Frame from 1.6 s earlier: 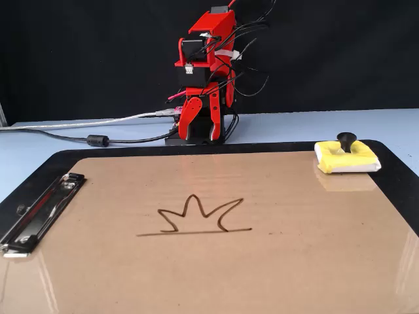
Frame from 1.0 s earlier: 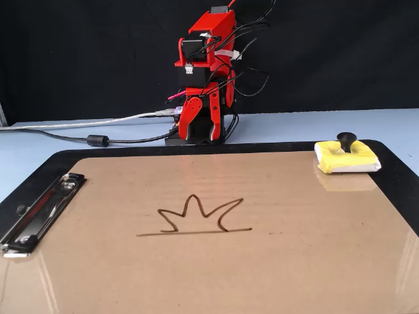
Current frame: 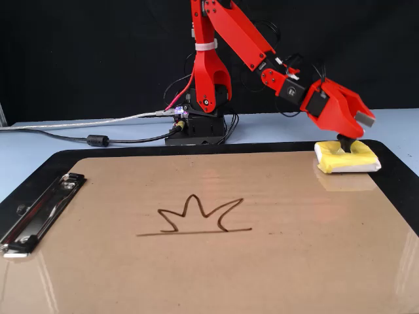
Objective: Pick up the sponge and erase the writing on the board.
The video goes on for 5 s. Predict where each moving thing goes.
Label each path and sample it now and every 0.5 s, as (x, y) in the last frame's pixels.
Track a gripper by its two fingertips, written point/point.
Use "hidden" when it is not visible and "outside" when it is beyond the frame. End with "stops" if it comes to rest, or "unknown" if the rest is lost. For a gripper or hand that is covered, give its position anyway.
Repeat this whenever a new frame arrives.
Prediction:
yellow and white sponge with black knob: (347, 156) (348, 157) (333, 163) (259, 190) (184, 218) (146, 229) (161, 223) (188, 183) (201, 174) (202, 172) (199, 171)
red robot gripper: (359, 137)/(372, 124) (354, 149)/(366, 137) (333, 165)/(345, 154) (249, 193)/(262, 187) (164, 221)/(179, 219) (122, 229)/(138, 231) (139, 225)/(156, 226) (173, 187)/(186, 188) (189, 180)/(202, 180) (189, 177)/(203, 177) (186, 176)/(199, 176)

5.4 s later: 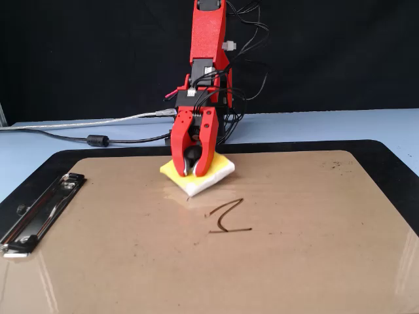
yellow and white sponge with black knob: (197, 171) (210, 174) (221, 178) (232, 194) (234, 214) (219, 219) (209, 210) (227, 178) (236, 168) (243, 182) (230, 185)
red robot gripper: (183, 175)/(197, 175) (199, 180)/(213, 180) (212, 184)/(226, 184) (223, 200)/(239, 198) (224, 222)/(240, 220) (206, 228)/(222, 226) (196, 218)/(211, 217) (220, 184)/(236, 183) (232, 174)/(246, 172) (236, 189)/(251, 186) (222, 193)/(237, 191)

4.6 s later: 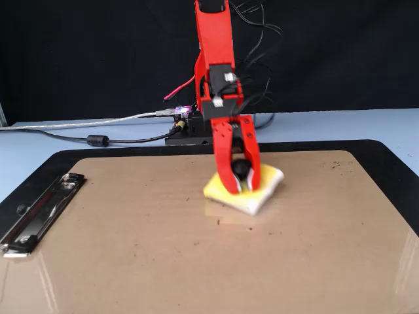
yellow and white sponge with black knob: (244, 186) (226, 185) (222, 190) (236, 205) (249, 194) (285, 190) (336, 137) (331, 154) stops
red robot gripper: (237, 193)/(252, 190) (218, 193)/(233, 191) (213, 199)/(228, 197) (228, 213)/(244, 211) (244, 202)/(259, 200) (286, 198)/(301, 194) (346, 140)/(359, 130) (323, 148)/(342, 136) (241, 140)/(268, 135) (192, 135)/(223, 135) (192, 135)/(223, 135)

